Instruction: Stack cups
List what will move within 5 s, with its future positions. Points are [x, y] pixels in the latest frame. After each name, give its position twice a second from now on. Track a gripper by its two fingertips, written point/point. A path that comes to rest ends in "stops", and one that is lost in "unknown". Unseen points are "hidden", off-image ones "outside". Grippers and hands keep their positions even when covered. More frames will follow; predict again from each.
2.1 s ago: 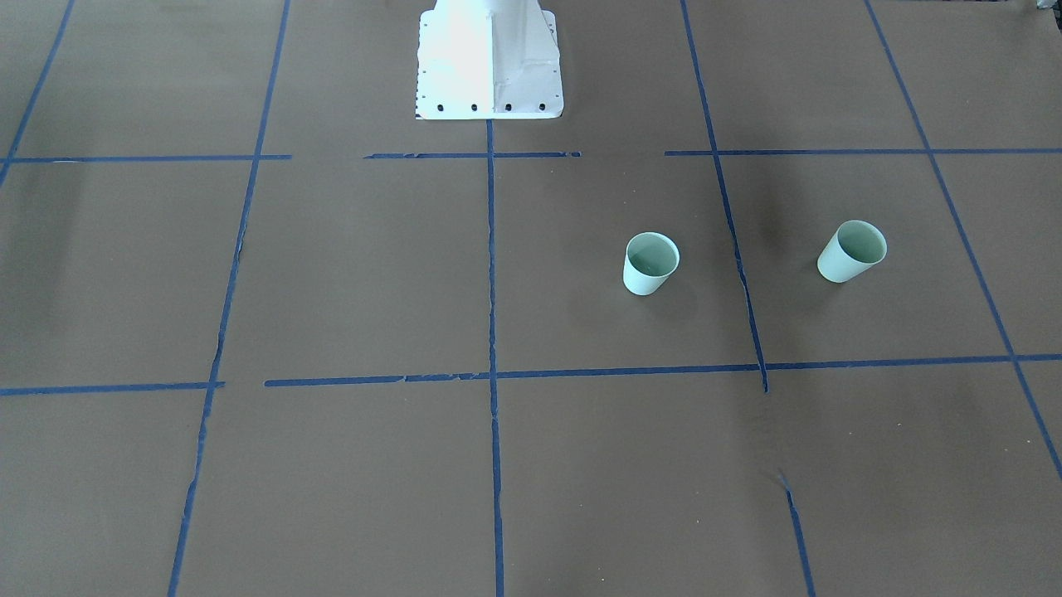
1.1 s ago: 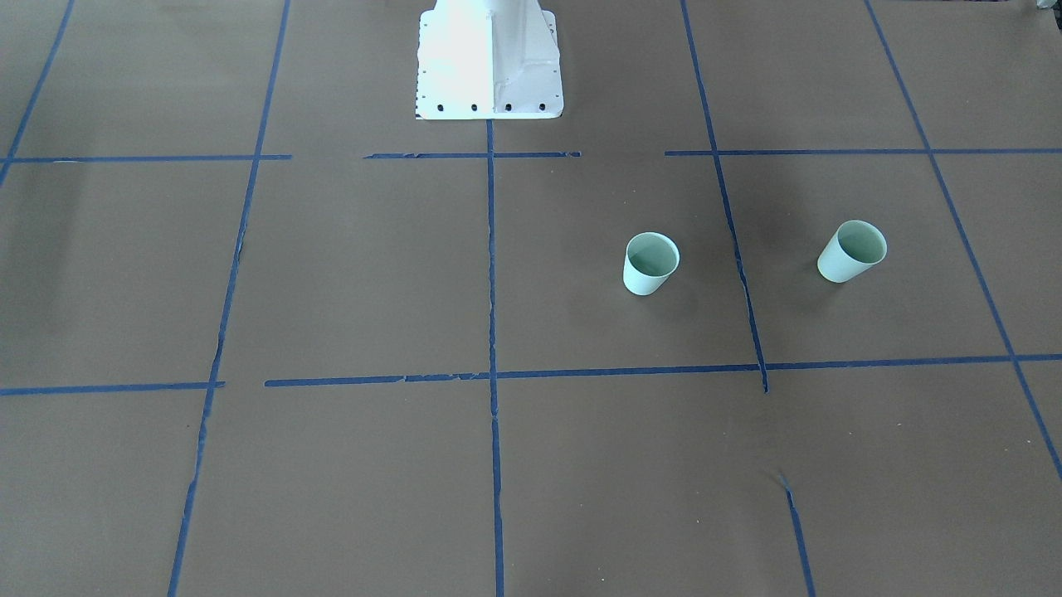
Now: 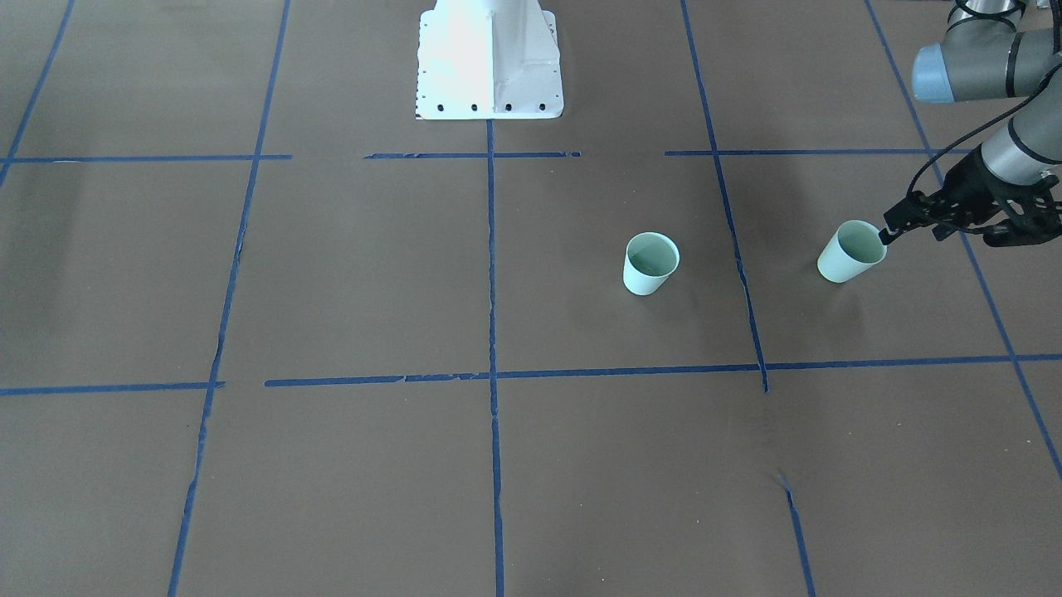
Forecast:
mint green cup: [851, 250] [851, 250] [848, 249] [848, 236] [863, 207] [775, 208] [712, 214] [686, 225] [664, 238] [653, 254] [652, 256]
robot's left gripper: [932, 238]/[881, 241] [904, 244]/[856, 245] [875, 247]/[850, 248] [858, 243]/[856, 243] [878, 210]/[876, 210] [814, 200]/[812, 201] [711, 212]/[709, 212] [686, 227]/[684, 227] [683, 234]/[681, 235] [684, 241]/[674, 243] [724, 231]/[672, 240]

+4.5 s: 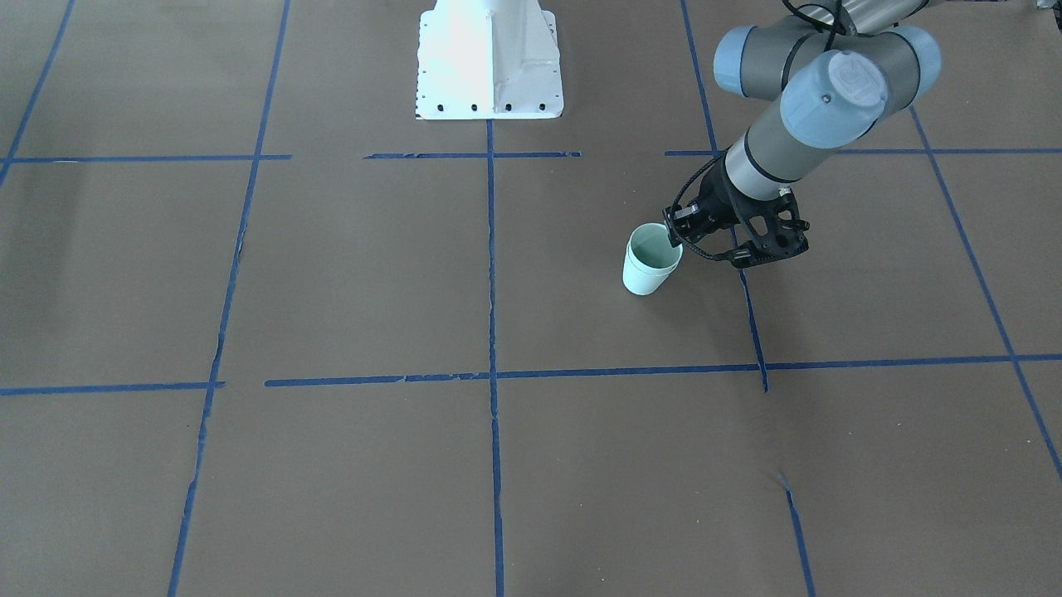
robot's left gripper: [685, 240]/[673, 243] [729, 230]/[675, 240] [862, 261]/[801, 264] [1054, 270]/[985, 264] outside outside outside outside stops

